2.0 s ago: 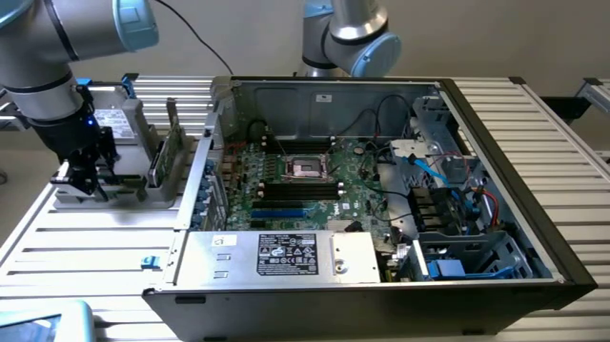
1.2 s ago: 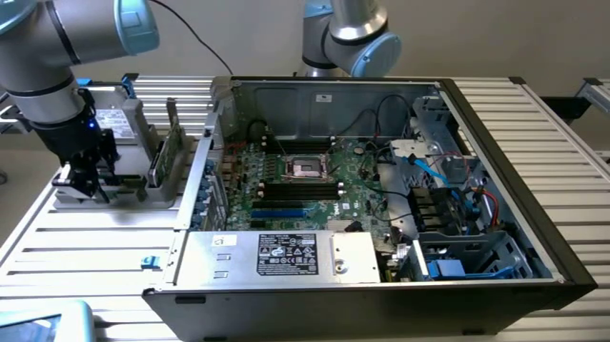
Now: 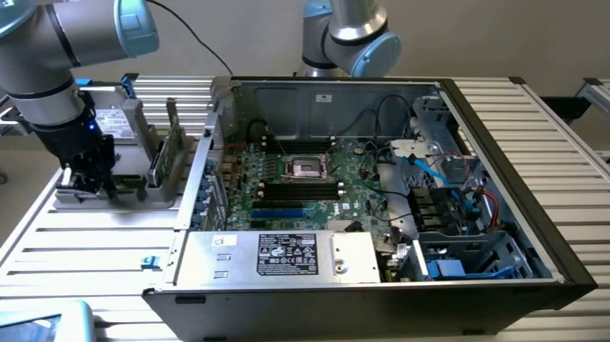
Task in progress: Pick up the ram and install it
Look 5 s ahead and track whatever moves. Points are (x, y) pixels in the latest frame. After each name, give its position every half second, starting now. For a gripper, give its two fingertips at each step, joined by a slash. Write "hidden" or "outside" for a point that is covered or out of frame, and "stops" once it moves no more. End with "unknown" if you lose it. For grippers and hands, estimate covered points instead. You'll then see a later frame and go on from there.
green RAM stick: (99, 194) (99, 193) (96, 189) (91, 183) (85, 174) (78, 166) (71, 157) (66, 148) (70, 137) (74, 125) (79, 114)
gripper: (109, 191)/(105, 198) (107, 193)/(106, 195) (105, 189)/(103, 191) (99, 181)/(98, 183) (94, 173)/(93, 175) (88, 165)/(87, 166) (82, 155)/(81, 157) (76, 144)/(75, 146) (77, 133)/(76, 135) (81, 121)/(80, 123) (89, 109)/(88, 110)

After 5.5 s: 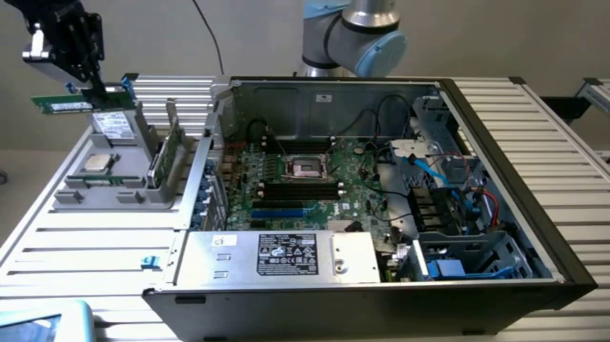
green RAM stick: (83, 103) (100, 99) (115, 98) (132, 97) (146, 97) (160, 97) (179, 97) (193, 97) (209, 97) (228, 97) (244, 97)
gripper: (100, 98)/(99, 100) (115, 95)/(114, 96) (132, 93)/(131, 95) (149, 93)/(148, 95) (163, 93)/(162, 94) (177, 93)/(176, 94) (193, 93)/(193, 94) (210, 93)/(210, 94) (226, 92)/(226, 94) (242, 92)/(241, 94) (258, 93)/(257, 94)

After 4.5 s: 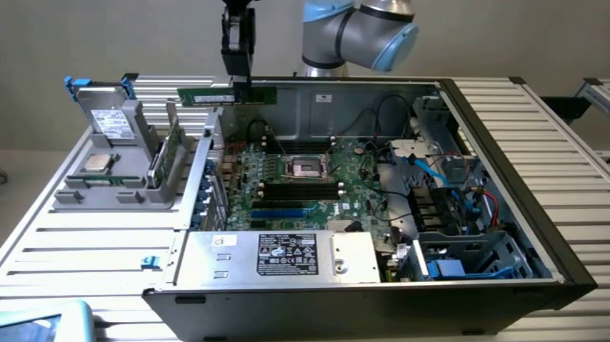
green RAM stick: (228, 97) (244, 97) (258, 97) (269, 99) (280, 100) (289, 101) (295, 102) (301, 102) stops
gripper: (242, 92)/(241, 94) (258, 93)/(257, 94) (273, 94)/(273, 95) (285, 95)/(285, 97) (294, 97)/(294, 98) (304, 98)/(304, 99) (308, 100)/(308, 101) (313, 100)/(313, 101) (318, 100)/(318, 102) stops

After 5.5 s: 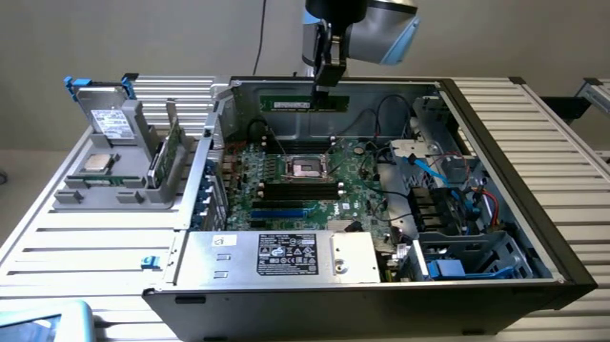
green RAM stick: (305, 104) (304, 105) (304, 107) (304, 113) (304, 118) (303, 123) (303, 127) (302, 131) (302, 136) (302, 141) (302, 146)
gripper: (318, 100)/(318, 102) (318, 101)/(319, 103) (317, 102)/(318, 104) (317, 108)/(318, 109) (317, 114)/(317, 115) (317, 118)/(317, 120) (316, 123)/(316, 125) (316, 128)/(316, 129) (315, 132)/(315, 134) (315, 137)/(315, 139) (315, 143)/(315, 145)

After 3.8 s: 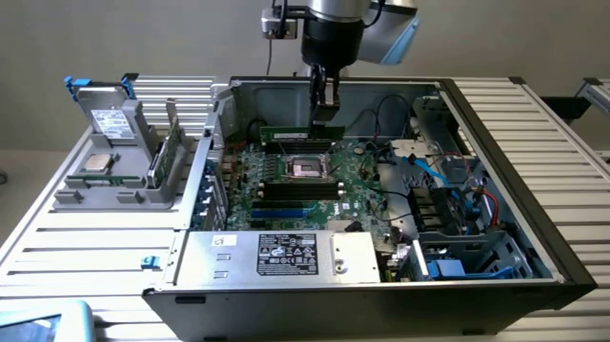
green RAM stick: (302, 134) (302, 139) (302, 144) (302, 149) (302, 154) (302, 158) (302, 161) (302, 166) (302, 170) (302, 176) (302, 179)
gripper: (315, 130)/(316, 132) (315, 135)/(315, 136) (315, 141)/(315, 142) (315, 146)/(315, 148) (314, 151)/(315, 152) (314, 155)/(315, 156) (314, 158)/(314, 160) (314, 162)/(314, 164) (314, 167)/(314, 169) (314, 173)/(314, 175) (314, 176)/(314, 178)

